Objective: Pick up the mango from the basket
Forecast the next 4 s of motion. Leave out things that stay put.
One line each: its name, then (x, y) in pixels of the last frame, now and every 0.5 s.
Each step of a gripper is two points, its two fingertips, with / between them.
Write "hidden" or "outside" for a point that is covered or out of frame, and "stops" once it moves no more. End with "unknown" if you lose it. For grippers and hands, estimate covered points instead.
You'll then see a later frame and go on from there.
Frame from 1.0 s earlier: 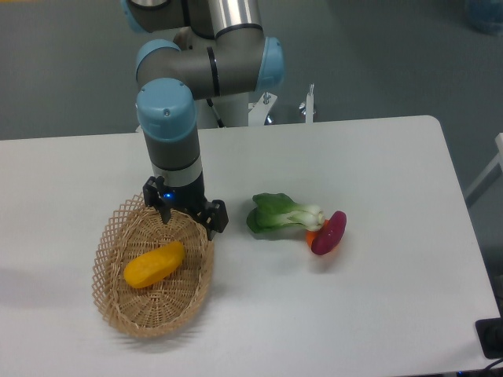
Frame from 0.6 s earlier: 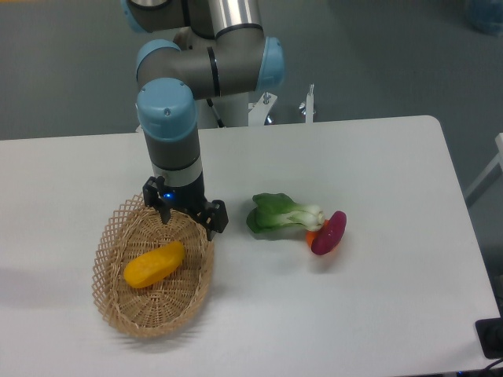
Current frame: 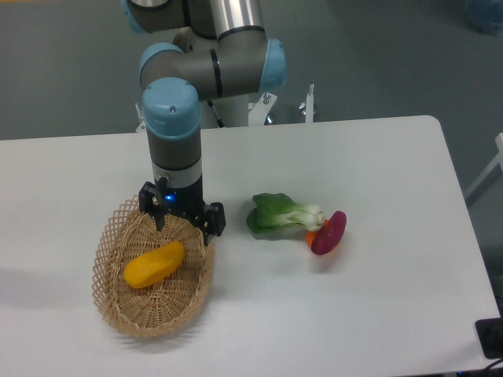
yellow mango: (154, 265) (154, 265) (154, 265) (154, 265) (152, 265) (152, 267) (189, 265) (235, 252) (282, 234)
gripper: (206, 241)/(163, 227) (201, 252)/(158, 239) (183, 263)/(144, 248) (172, 269)/(135, 252) (167, 270)/(136, 257) (159, 270)/(145, 264) (194, 264)/(178, 259) (261, 249)/(243, 242) (306, 230)/(289, 222)

